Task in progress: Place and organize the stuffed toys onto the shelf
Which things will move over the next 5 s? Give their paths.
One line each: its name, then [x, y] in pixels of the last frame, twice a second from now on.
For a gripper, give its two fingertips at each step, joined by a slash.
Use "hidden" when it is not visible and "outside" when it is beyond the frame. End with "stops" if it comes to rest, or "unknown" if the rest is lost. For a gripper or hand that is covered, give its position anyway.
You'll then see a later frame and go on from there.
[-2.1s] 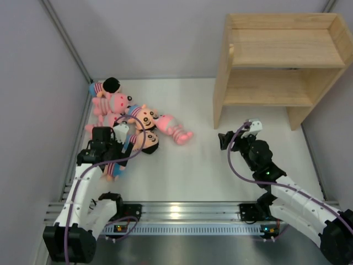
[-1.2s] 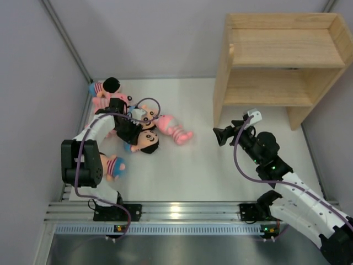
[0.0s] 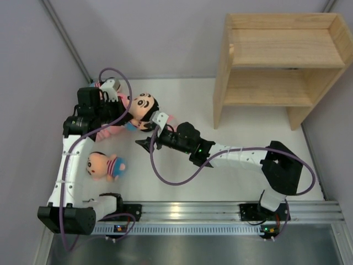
boy doll with striped shirt and blue shorts: [141, 110] [140, 106] [151, 107] [171, 98] [210, 51] [260, 27] [258, 30] [261, 31] [263, 31] [261, 32] [261, 28]
robot's left gripper: [132, 117]/[132, 117] [132, 114]/[132, 114] [130, 114]/[137, 114] [123, 113]/[136, 115] [121, 110]/[134, 113] [123, 115]/[136, 118] stops
robot's right gripper: [136, 140]/[143, 126] [127, 124]/[139, 115] [137, 119]/[137, 119] [173, 120]/[173, 120] [213, 59]/[213, 59] [261, 41]/[261, 41] [263, 39]/[269, 37] [284, 40]/[300, 41] [265, 39]/[281, 39] [268, 40]/[268, 40] [260, 43]/[260, 43]

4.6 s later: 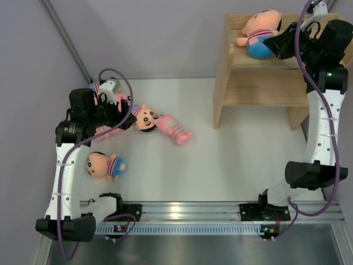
boy doll with striped shirt and blue shorts: [260, 33] [261, 27] [263, 18] [257, 27] [254, 31] [257, 31] stops
boy doll with striped shirt and blue shorts: [142, 117] [142, 117] [142, 117] [142, 117] [142, 117] [142, 117] [141, 114] [142, 109] [147, 103] [147, 103] [149, 106]
pink striped frog plush: [173, 129] [173, 129] [173, 129] [173, 129] [173, 129] [173, 129] [170, 131] [169, 132] [169, 132] [168, 132] [169, 137]
robot's left gripper: [124, 116]/[136, 119] [125, 116]/[137, 119] [123, 115]/[136, 119] [123, 115]/[136, 119] [120, 116]/[134, 119] [127, 114]/[140, 120] [130, 115]/[141, 122] [130, 114]/[141, 118] [137, 105]/[149, 110] [142, 92]/[156, 97] [152, 103]/[152, 103]
robot's right gripper: [265, 41]/[266, 41] [263, 40]/[263, 40] [272, 26]/[272, 26] [262, 37]/[262, 37] [260, 36]/[268, 38] [269, 36]/[284, 37] [274, 40]/[291, 41] [278, 43]/[298, 41] [274, 45]/[294, 43] [267, 49]/[287, 47] [255, 56]/[274, 51]

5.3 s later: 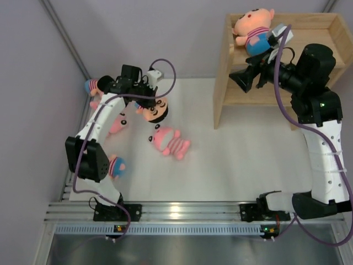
boy doll with striped shirt and blue shorts: [153, 109] [171, 162] [166, 166] [163, 165] [161, 158] [164, 124] [191, 47] [277, 3] [315, 19] [304, 32] [302, 33]
robot's left gripper: [156, 105]/[156, 105] [174, 161]/[174, 161] [167, 169]/[167, 169] [165, 167]/[165, 167] [161, 165]/[161, 165] [155, 138]/[156, 153] [148, 135]/[151, 150] [149, 139]/[151, 154] stops
robot's right gripper: [229, 74]/[245, 61] [216, 85]/[228, 72] [178, 125]/[187, 114] [167, 145]/[172, 136] [166, 147]/[166, 147] [172, 114]/[172, 114] [208, 33]/[208, 33] outside [327, 34]/[327, 39] [308, 26]/[323, 43] [328, 16]/outside

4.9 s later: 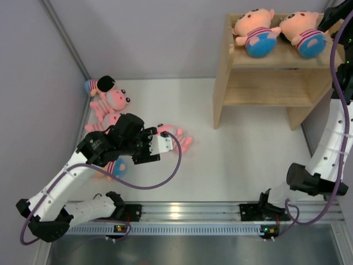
boy doll with striped shirt and blue shorts: [303, 34] [299, 32] [289, 30] [285, 30] [288, 32] stops
boy doll with striped shirt and blue shorts: [100, 86] [100, 86] [100, 86] [100, 86] [100, 86] [100, 86] [99, 85] [96, 85] [95, 86] [99, 86] [121, 82]
pink striped frog plush: [110, 103] [110, 103] [110, 103] [110, 103] [110, 103] [110, 103] [110, 103] [110, 103] [109, 103] [111, 104] [118, 104]
robot's left gripper: [150, 141]/[151, 156] [150, 142]/[152, 157] [151, 143]/[152, 157] [150, 144]/[151, 158] [145, 130]/[151, 144] [116, 91]/[128, 97] [107, 82]/[121, 87] [93, 76]/[108, 79] [94, 82]/[109, 85] [102, 84]/[102, 84] [126, 78]/[127, 79]
robot's right gripper: [331, 8]/outside [307, 37]/[318, 40] [292, 33]/[297, 36] [282, 29]/[293, 37] [293, 27]/[313, 34] [291, 42]/[313, 46] [273, 58]/[295, 58] [258, 65]/[281, 62] [243, 70]/[264, 66] [244, 70]/[266, 66] [241, 78]/[262, 70]

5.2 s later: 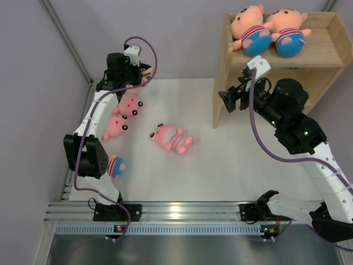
boy doll with striped shirt and blue shorts: [137, 78] [157, 93] [165, 102] [166, 102] [164, 100] [165, 97] [178, 78] [247, 25] [306, 9] [326, 14] [326, 20]
robot's left gripper: [140, 75]/[141, 75] [152, 88]/[153, 89] [158, 97]/[158, 97] [159, 95]/[159, 96] [159, 94]/[159, 95] [159, 95]/[159, 95] [136, 77]/[152, 82] [127, 78]/[146, 84] [128, 102]/[146, 108] stops
robot's right gripper: [219, 92]/[236, 79] [181, 123]/[191, 106] [181, 124]/[191, 104] [178, 121]/[183, 104] [172, 118]/[177, 105] [172, 112]/[172, 112] [192, 89]/[192, 89] [257, 32]/[257, 32] [331, 22]/[331, 22] [342, 29]/[342, 29] [333, 34]/[333, 34]

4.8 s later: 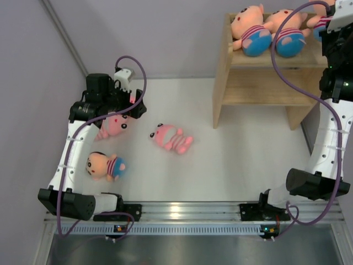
boy doll with striped shirt and blue shorts: [328, 17] [325, 23] [326, 27] [326, 28] [325, 28] [317, 28] stops
robot's left gripper: [128, 103]/[146, 110] [130, 104]/[147, 110] [131, 105]/[148, 112] [132, 107]/[148, 113] [132, 107]/[148, 113] [132, 107]/[148, 113] [132, 107]/[148, 113] [128, 109]/[144, 116] [104, 126]/[121, 132] [81, 159]/[100, 160] [87, 165]/[103, 166]
robot's right gripper: [336, 29]/[336, 29] [328, 36]/[336, 34] [317, 40]/[348, 36] [326, 28]/outside [321, 31]/[338, 33] [313, 32]/[318, 32] [304, 32]/[313, 32] [306, 31]/[332, 30] [314, 27]/[349, 24] [278, 30]/[312, 19] [220, 57]/[243, 37]

